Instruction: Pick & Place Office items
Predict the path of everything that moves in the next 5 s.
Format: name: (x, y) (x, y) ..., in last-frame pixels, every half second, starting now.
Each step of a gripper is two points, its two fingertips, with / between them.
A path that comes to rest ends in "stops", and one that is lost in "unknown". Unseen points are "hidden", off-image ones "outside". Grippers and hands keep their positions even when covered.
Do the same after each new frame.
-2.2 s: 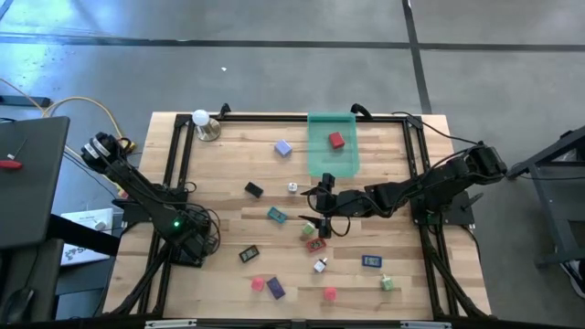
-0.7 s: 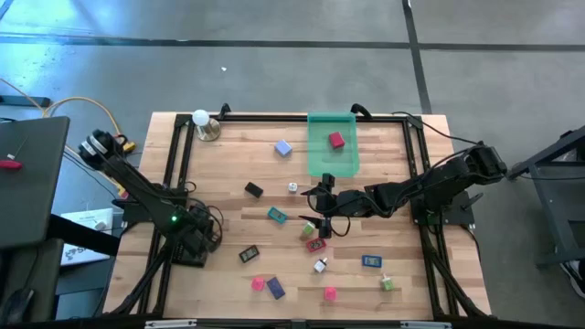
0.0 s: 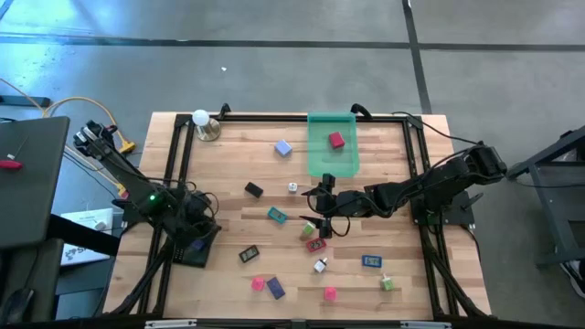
robot's left gripper: (214, 220)/(222, 228) (232, 193)/(237, 206) (247, 190)/(251, 203) (271, 184)/(272, 197) (286, 183)/(286, 196) (290, 183)/(289, 195) stops
robot's right gripper: (300, 215)/(301, 195) (300, 206)/(304, 187) (301, 206)/(305, 187) (304, 203)/(309, 184) (305, 206)/(310, 187) (305, 205)/(311, 186) (305, 205)/(311, 186) (305, 205)/(311, 186) (306, 205)/(311, 186) (306, 205)/(311, 186) (306, 221)/(307, 201)

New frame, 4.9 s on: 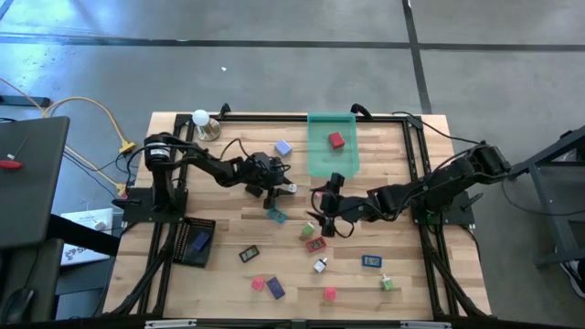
small white cube with knob: (292, 188) (291, 192) (287, 197) (292, 199) (292, 199) (293, 197) (294, 197) (294, 197) (295, 198) (301, 201) hidden
robot's left gripper: (293, 186)/(292, 193) (293, 190)/(291, 198) (289, 193)/(289, 202) (294, 196)/(293, 205) (295, 195)/(294, 204) (295, 194)/(295, 203) (296, 195)/(295, 204) (297, 194)/(296, 203) (297, 192)/(296, 208) (295, 191)/(294, 207) (291, 192)/(290, 206)
robot's right gripper: (306, 213)/(309, 194) (307, 225)/(307, 205) (300, 213)/(303, 194) (292, 209)/(296, 190) (292, 208)/(296, 191) (292, 203)/(294, 194) (292, 203)/(293, 195) (293, 204)/(294, 196) (293, 204)/(294, 196) (307, 202)/(309, 195) (327, 158)/(331, 152)

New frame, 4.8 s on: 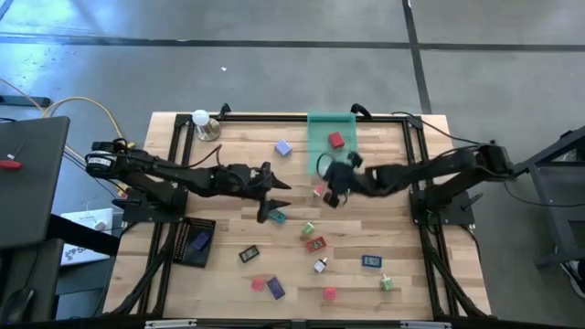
robot's left gripper: (292, 189)/(291, 204) (289, 195)/(287, 209) (287, 198)/(286, 210) (287, 198)/(286, 210) (288, 197)/(286, 210) (287, 202)/(285, 214) (288, 204)/(285, 217) (288, 204)/(285, 217) (287, 208)/(284, 221) stops
robot's right gripper: (324, 175)/(328, 169) (332, 152)/(335, 147) (338, 160)/(342, 155) (339, 163)/(343, 158) (338, 163)/(343, 156) (341, 168)/(345, 162) (353, 205)/(357, 198) (352, 206)/(355, 196) (358, 215)/(366, 195) (375, 246)/(379, 224) (370, 265)/(371, 244)

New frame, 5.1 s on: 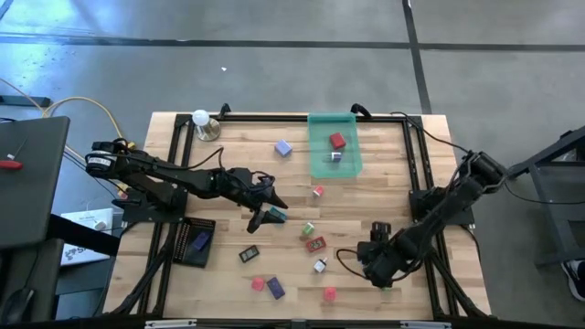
blue rectangular block with label: hidden hidden hidden hidden (342, 219) (324, 205) (316, 208) (307, 210) (301, 210) (299, 206) (298, 204)
robot's left gripper: (288, 209)/(285, 222) (288, 209)/(285, 222) (288, 208)/(286, 221) (288, 210)/(285, 224) (289, 209)/(286, 223) (291, 203)/(287, 224) (292, 202)/(288, 224) (293, 202)/(289, 224) (296, 200)/(291, 225) (296, 198)/(293, 224) (298, 190)/(296, 216)
robot's right gripper: (370, 265)/(371, 245) (377, 269)/(378, 249) (374, 269)/(374, 255) (371, 253)/(372, 245) (351, 227)/(352, 219) (327, 206)/(328, 199) (307, 209)/(309, 201) (301, 216)/(303, 207) (299, 219)/(300, 210) (297, 212)/(298, 203) (295, 208)/(296, 199)

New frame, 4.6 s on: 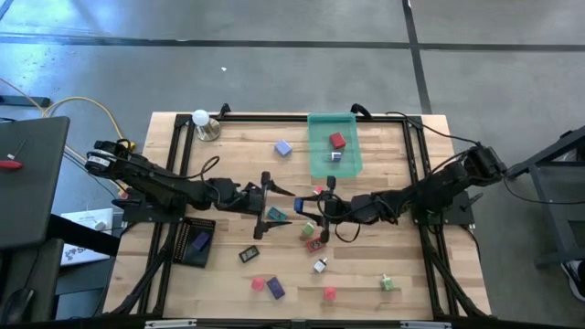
blue rectangular block with label: (299, 205) (298, 204) (297, 203) (296, 202) (290, 204) (266, 212) (246, 236) hidden hidden hidden hidden
robot's left gripper: (296, 196)/(293, 222) (299, 191)/(297, 216) (300, 192)/(299, 215) (300, 197)/(299, 207) (295, 198)/(295, 208) (266, 206)/(267, 214) (242, 239)/(244, 246) (210, 241)/(214, 246) (193, 233)/(200, 236) stops

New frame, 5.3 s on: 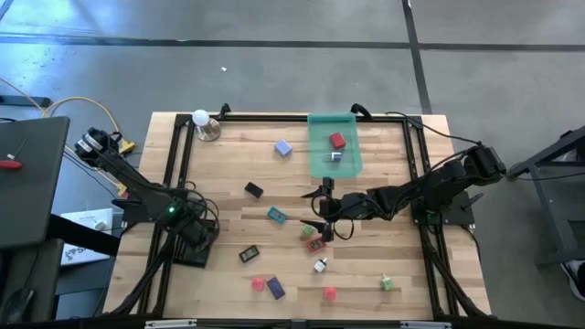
robot's left gripper: (192, 231)/(201, 235) (193, 231)/(203, 234) (193, 229)/(205, 234) (194, 229)/(207, 235) (214, 212)/(224, 219) (237, 216)/(243, 227) (248, 221)/(252, 236) (258, 232)/(255, 249) (271, 253)/(265, 270) (267, 276)/(262, 295) (262, 291)/(258, 310)
robot's right gripper: (300, 220)/(301, 198) (301, 220)/(301, 198) (301, 220)/(301, 198) (301, 220)/(302, 199) (304, 226)/(303, 205) (304, 226)/(303, 205) (304, 226)/(303, 205) (303, 219)/(303, 198) (304, 219)/(303, 198) (311, 240)/(308, 219) (314, 247)/(312, 226)

